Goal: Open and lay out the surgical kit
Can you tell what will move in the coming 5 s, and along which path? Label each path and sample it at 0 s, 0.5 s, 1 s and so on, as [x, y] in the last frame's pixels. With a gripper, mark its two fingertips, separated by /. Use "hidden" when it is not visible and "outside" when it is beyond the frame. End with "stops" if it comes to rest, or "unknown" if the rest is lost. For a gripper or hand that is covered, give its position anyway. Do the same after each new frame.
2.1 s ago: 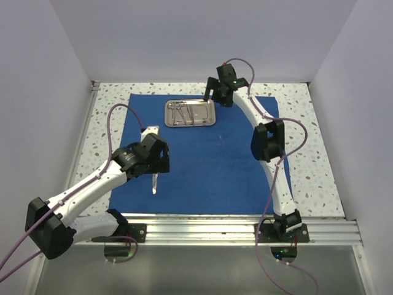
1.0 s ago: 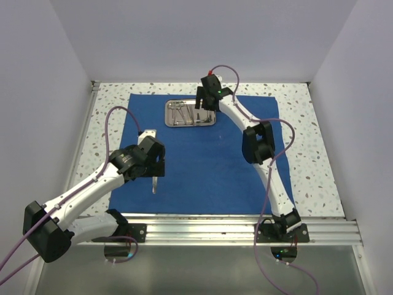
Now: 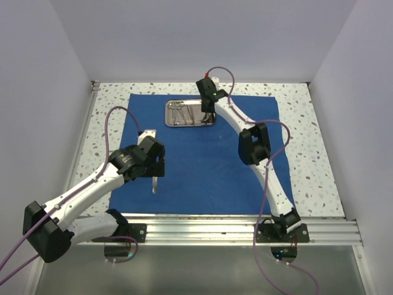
robot's left gripper: [140, 170]/[160, 171] [140, 170]/[159, 171] [140, 170]/[159, 171] [147, 156]/[166, 157] [141, 162]/[160, 163] [134, 167]/[153, 167] [133, 166]/[153, 165] [131, 168]/[151, 167] [130, 168]/[150, 167] [134, 163]/[155, 164] [150, 148]/[170, 150]
robot's right gripper: [208, 111]/[211, 111] [211, 112]/[211, 112] [211, 113]/[211, 113] [212, 107]/[213, 107] [202, 109]/[211, 110] [206, 110]/[210, 110] [212, 113]/[212, 113] [206, 116]/[216, 115] [207, 120]/[208, 120] [207, 121]/[208, 121] [213, 121]/[213, 121]

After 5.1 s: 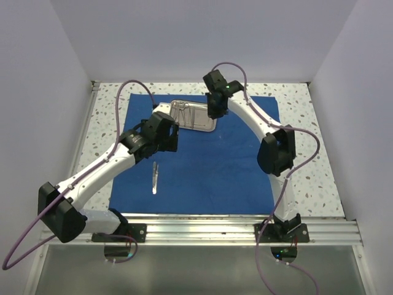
flat steel scalpel handle: hidden [210, 138] [212, 142] [212, 142] [212, 142] [212, 142] [212, 142] [212, 142] [200, 147] [162, 177] [156, 181]
robot's left gripper: [153, 140]/[173, 143] [126, 125]/[151, 124] [148, 132]/[171, 132] [196, 132]/[216, 132] [204, 139]/[224, 137] [204, 144]/[219, 141] [209, 140]/[212, 140] [211, 139]/[211, 139] [200, 138]/[200, 138] [162, 174]/[162, 174] [143, 172]/[162, 171]
robot's right gripper: [213, 118]/[213, 118] [178, 152]/[178, 152] [199, 131]/[217, 131] [250, 146]/[269, 148] [260, 151]/[281, 152] [261, 152]/[282, 151] [261, 154]/[282, 151] [260, 154]/[281, 151] [254, 147]/[275, 144] [247, 146]/[267, 144] [248, 147]/[267, 145]

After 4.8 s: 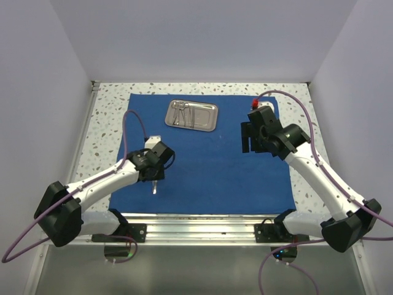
thin pointed tweezers: [192, 117] [192, 117] [192, 117] [192, 117] [192, 117] [195, 106] hidden [219, 132] [213, 131] [213, 132] [219, 131]
broad steel tweezers: [194, 105] [194, 105] hidden hidden hidden [197, 118] [195, 112] stops
slim steel instrument: [197, 125] [197, 125] [197, 125] [197, 125] [197, 125] [203, 118] stops
robot's left gripper: [150, 175]/[158, 175] [160, 129]/[179, 129] [187, 115]/[199, 116] [193, 120]/[195, 120] [194, 120]/[194, 120] [199, 99]/[199, 99] [195, 117]/[195, 117] [203, 129]/[203, 129] [208, 134]/[208, 134] [210, 133]/[210, 133] [215, 134]/[215, 134]
robot's right gripper: [247, 146]/[266, 144] [250, 149]/[270, 148] [255, 151]/[276, 151] [257, 153]/[277, 152] [255, 152]/[275, 152] [253, 151]/[273, 150] [247, 145]/[266, 145] [223, 132]/[233, 143] [222, 118]/[227, 132] [220, 120]/[224, 133] [218, 117]/[218, 118]

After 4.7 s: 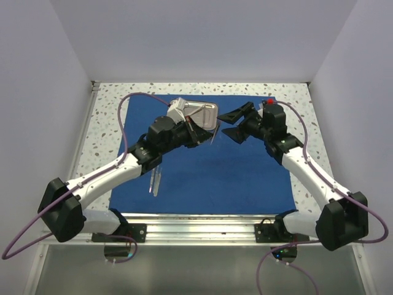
thin pointed tweezers: [216, 133] [220, 130] [231, 153] [243, 179] [246, 188] stops
robot's left gripper: [212, 134]/[212, 134] [216, 133]/[216, 133] [180, 134]/[199, 132] [160, 130]/[181, 127] [159, 128]/[180, 127] [174, 114]/[194, 114] [192, 107]/[208, 111] [190, 105]/[201, 107] [200, 108]/[200, 108] [198, 104]/[198, 104] [198, 95]/[198, 95]
robot's right gripper: [218, 117]/[222, 130] [219, 117]/[219, 117] [238, 136]/[238, 136] [242, 178]/[242, 178] [241, 173]/[253, 173] [243, 156]/[256, 157] [246, 151]/[259, 151] [244, 150]/[257, 150] [245, 149]/[257, 150] [245, 149]/[256, 150] [241, 144]/[253, 145]

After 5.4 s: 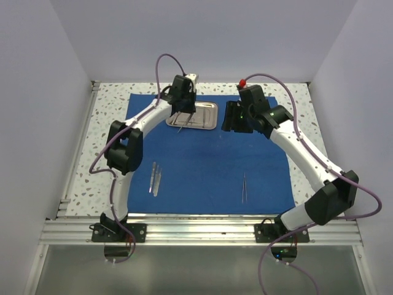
broad steel tweezers: [190, 117] [190, 124] [190, 125] [190, 125] [190, 125] [190, 125] [193, 122] [197, 119] hidden [197, 110] [217, 135]
slim steel instrument: [204, 117] [204, 117] [204, 117] [204, 117] [204, 117] [204, 117] [204, 113] [204, 110] stops
robot's left gripper: [194, 110]/[194, 110] [187, 118]/[193, 119] [184, 114]/[190, 115] [187, 113]/[192, 114] [190, 121]/[197, 123] [188, 126]/[197, 127] [191, 123]/[198, 124] [194, 121]/[197, 122] [196, 120]/[196, 120] [197, 107]/[197, 107] [215, 143]/[215, 143]
robot's right gripper: [223, 128]/[235, 129] [227, 133]/[239, 134] [229, 133]/[241, 134] [229, 137]/[241, 138] [230, 138]/[243, 139] [232, 139]/[244, 140] [232, 140]/[244, 140] [231, 141]/[243, 141] [231, 141]/[243, 142] [227, 129]/[238, 130] [233, 121]/[246, 124]

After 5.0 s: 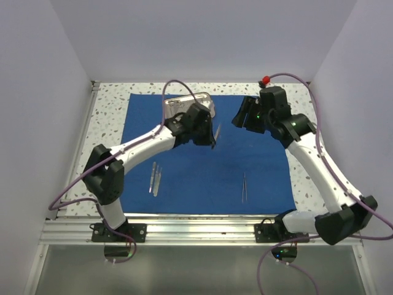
broad steel tweezers: [217, 135] hidden [242, 193] stops
slim steel instrument: [204, 108] [204, 108] [204, 108] [204, 108] hidden hidden hidden hidden hidden hidden [215, 96]
robot's left gripper: [215, 143]/[215, 143] [241, 181]/[241, 181] [235, 193]/[253, 193] [199, 138]/[218, 135] [191, 112]/[205, 112] [196, 110]/[209, 111] [202, 114]/[209, 114] [202, 118]/[203, 118] [202, 121]/[202, 121] [205, 103]/[205, 103] [212, 104]/[212, 104]
robot's right gripper: [233, 121]/[246, 124] [269, 135]/[284, 141] [274, 148]/[291, 154] [240, 115]/[256, 118] [246, 126]/[263, 129] [249, 132]/[265, 134] [251, 138]/[268, 139] [251, 141]/[268, 142] [245, 130]/[262, 131] [222, 87]/[235, 92] [214, 84]/[225, 90]

